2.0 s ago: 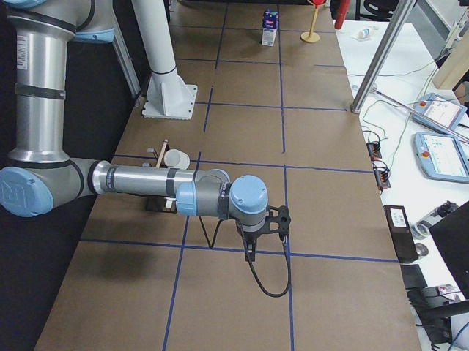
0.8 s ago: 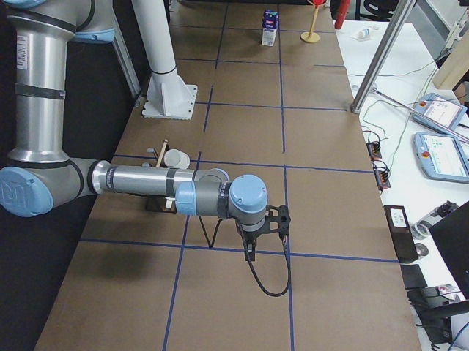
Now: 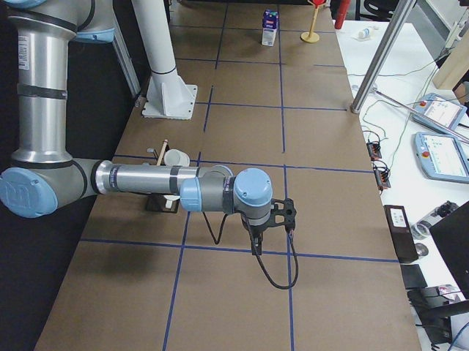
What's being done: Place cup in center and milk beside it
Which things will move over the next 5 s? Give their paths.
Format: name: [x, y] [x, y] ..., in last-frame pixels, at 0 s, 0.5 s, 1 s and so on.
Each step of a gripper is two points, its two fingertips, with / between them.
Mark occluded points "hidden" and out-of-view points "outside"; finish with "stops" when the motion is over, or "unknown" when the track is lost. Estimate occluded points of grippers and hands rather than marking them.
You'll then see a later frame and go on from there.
white cup with dark handle: hidden hidden [249, 199] [249, 199] [249, 199] [249, 199] [251, 196] [256, 172] [261, 143] [266, 114] [270, 101]
robot's right gripper: [257, 221]/[258, 248] [260, 198]/[261, 224] [260, 181]/[258, 203] [258, 188]/[256, 209] [256, 192]/[254, 212] [254, 196]/[252, 215] [252, 201]/[252, 207] [257, 186]/[257, 187] [271, 152]/[271, 153] [268, 118]/[268, 120] [268, 101]/[268, 102]

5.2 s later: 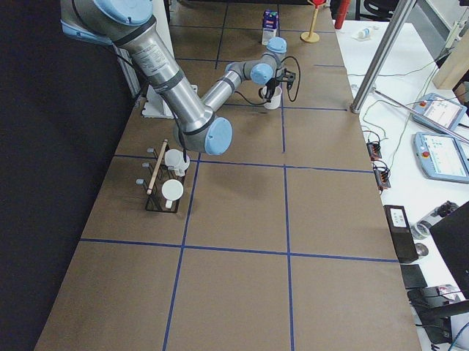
robot's left gripper: outside outside outside outside outside [272, 3]/[271, 9] [272, 9]/[271, 14] [271, 14]/[270, 20] [270, 18]/[269, 24] [270, 19]/[269, 23] [272, 12]/[271, 15]
robot's right gripper: [269, 101]/[269, 102] [270, 104]/[269, 105] [268, 102]/[266, 108] [275, 92]/[270, 105] [281, 86]/[276, 101] [285, 86]/[281, 102] [288, 84]/[284, 100] [292, 82]/[287, 99] stops

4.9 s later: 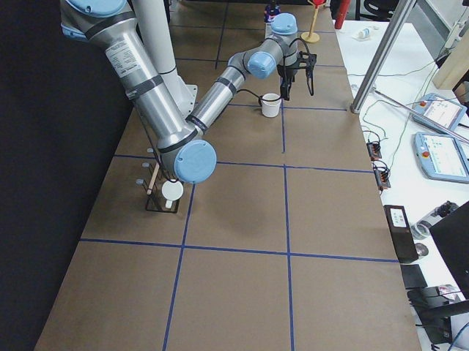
blue and white milk carton: [272, 23] [273, 28] [273, 32] [273, 52] [272, 71] [273, 79] [272, 82] [270, 84] stops
robot's left gripper: [272, 14]/[271, 17] [276, 5]/[277, 8] [277, 16]/[277, 18] [272, 42]/[273, 45] [272, 62]/[273, 66] [274, 69]/[275, 72] [272, 72]/[272, 75] [271, 73]/[272, 77] [272, 69]/[273, 77] [270, 58]/[272, 66] [271, 35]/[272, 43]
robot's right gripper: [292, 82]/[287, 99] [292, 92]/[288, 109] [289, 118]/[290, 136] [282, 146]/[285, 166] [274, 163]/[278, 185] [274, 166]/[278, 188] [275, 165]/[279, 187] [275, 165]/[279, 187] [275, 165]/[279, 187] [275, 168]/[278, 190] [271, 177]/[274, 199]

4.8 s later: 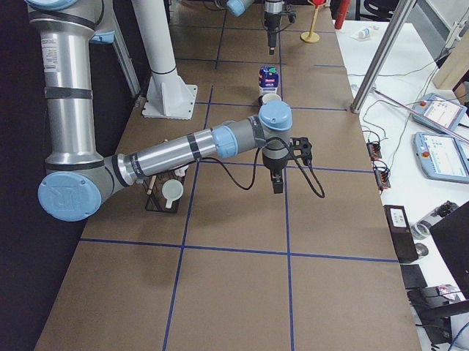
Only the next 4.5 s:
robot's left gripper: [270, 47]/[272, 55] [272, 24]/[270, 32] [272, 4]/[270, 10] outside outside stops
robot's right gripper: [274, 169]/[277, 191] [266, 193]/[268, 216] [259, 202]/[261, 227] [255, 202]/[256, 227] [256, 202]/[256, 227] [256, 203]/[256, 228] [255, 205]/[255, 230] [252, 213]/[252, 238] stops

